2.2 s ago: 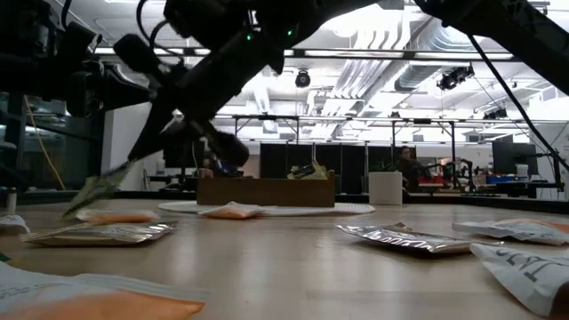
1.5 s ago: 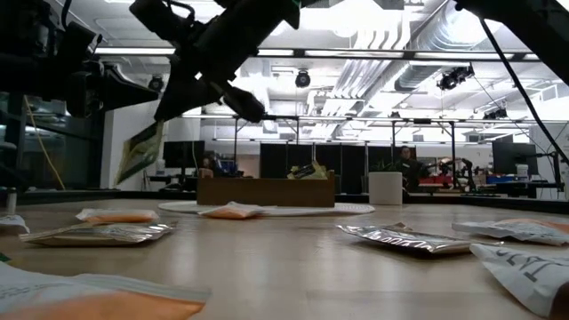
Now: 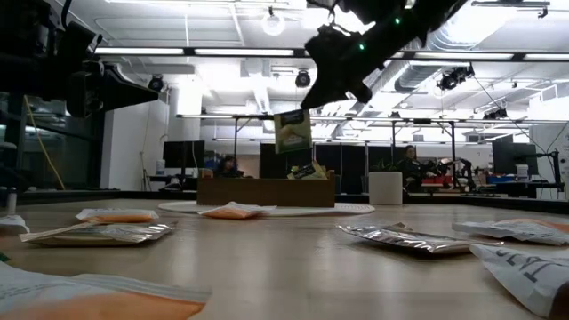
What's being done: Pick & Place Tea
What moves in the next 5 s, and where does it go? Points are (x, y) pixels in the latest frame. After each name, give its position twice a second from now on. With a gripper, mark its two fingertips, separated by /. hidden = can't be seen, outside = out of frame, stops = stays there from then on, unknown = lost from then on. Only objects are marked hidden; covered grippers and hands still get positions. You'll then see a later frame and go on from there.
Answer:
green tea packet: (293, 132) (301, 140) (305, 157) (306, 168) (307, 172) stops
robot's right gripper: (301, 106)/(301, 106) (307, 116)/(307, 116) (310, 137)/(310, 137) (314, 150)/(314, 150) (315, 152)/(316, 152) (314, 151)/(320, 153) (341, 120)/(349, 126) (394, 99)/(402, 113) (495, 87)/(500, 112) outside outside

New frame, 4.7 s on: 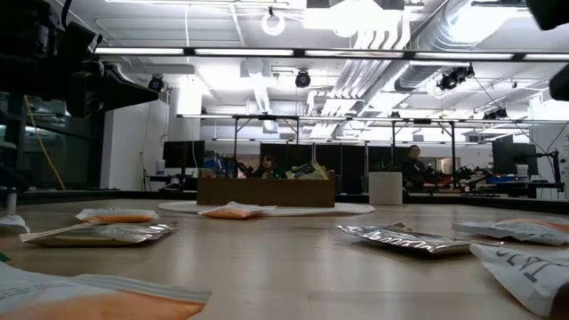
brownish foil tea packet: hidden hidden hidden hidden hidden hidden hidden hidden (439, 95) (315, 102) (255, 124)
robot's right gripper: outside outside outside outside outside outside outside outside (430, 98)/(430, 98) (293, 81)/(293, 81) (257, 118)/(257, 118)

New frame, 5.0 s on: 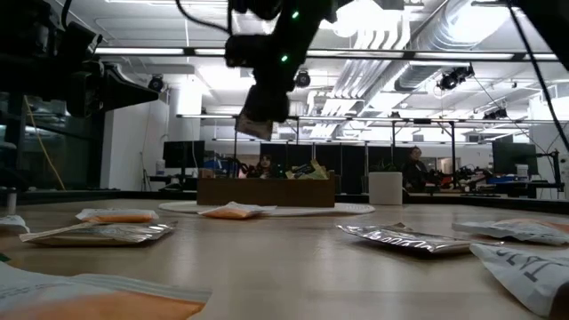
brownish foil tea packet: (255, 124) (261, 148) (266, 164) (267, 170) (269, 176) stops
robot's right gripper: (257, 118)/(257, 118) (262, 143)/(262, 143) (268, 159)/(268, 159) (270, 168)/(270, 167) (270, 169)/(271, 166) (267, 172)/(270, 166) (265, 162)/(270, 153) (275, 136)/(281, 134) (246, 150)/(255, 153) (234, 184)/(246, 186) (237, 199)/(251, 199)

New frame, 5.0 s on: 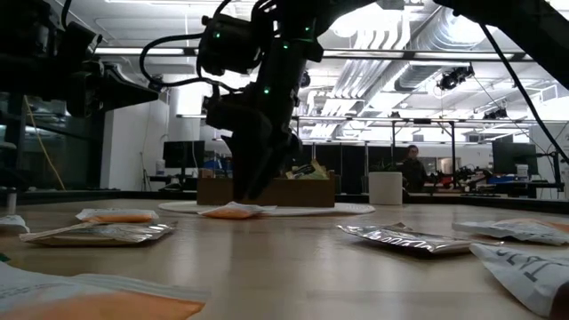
white and orange tea packet: (235, 211) (236, 202) (237, 193) (237, 172) (230, 121) (230, 142) (227, 161) (227, 164) (228, 169) (230, 174) (230, 176)
robot's right gripper: (237, 199)/(251, 199) (239, 213)/(252, 213) (246, 213)/(247, 213) (244, 175)/(244, 175) (234, 116)/(234, 116) (229, 138)/(229, 138) (230, 152)/(230, 152) (228, 155)/(228, 154) (232, 156)/(233, 153) (229, 160)/(231, 154) (246, 133)/(253, 128)

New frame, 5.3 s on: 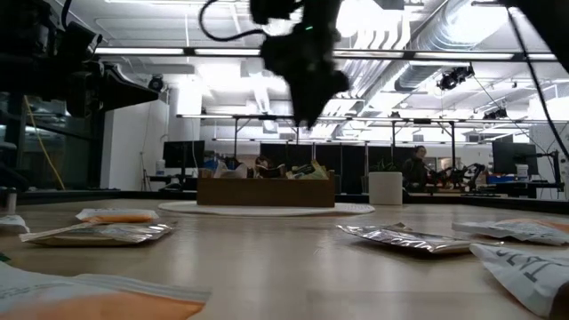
white and orange tea packet: (519, 231) (519, 231) (519, 231) (519, 231) (519, 231) (518, 232) (517, 230) (471, 223) (372, 164) (269, 95) (219, 122)
silver foil tea packet: (414, 239) (414, 239) (414, 239) (414, 239) (414, 239) (414, 239) (414, 239) (407, 240) (402, 240) stops
robot's right gripper: (296, 126)/(306, 129) (463, 104)/(447, 121) (542, 149)/(483, 152) (527, 194)/(474, 187) (533, 219)/(485, 211) (521, 248)/(477, 242) (518, 268)/(496, 266) (433, 239)/(432, 239) (362, 161)/(362, 161) (250, 82)/(250, 82) (208, 116)/(208, 116)

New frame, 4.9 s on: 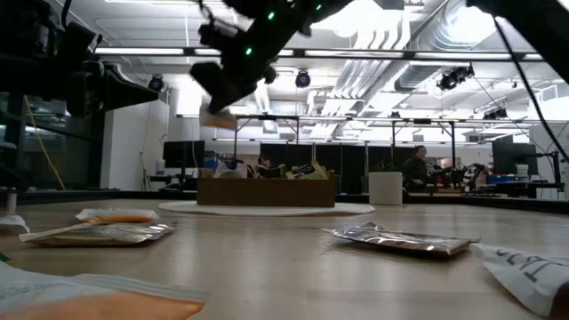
white and orange tea packet: (218, 117) (223, 140) (226, 157) (226, 164) (227, 170) (229, 173) stops
robot's right gripper: (211, 108)/(211, 108) (220, 135)/(220, 135) (225, 150)/(225, 150) (228, 158)/(228, 158) (224, 158)/(224, 158) (219, 157)/(228, 155) (218, 132)/(228, 130) (281, 66)/(270, 84) (439, 69)/(389, 90) (553, 188)/(452, 188) outside/(481, 260)

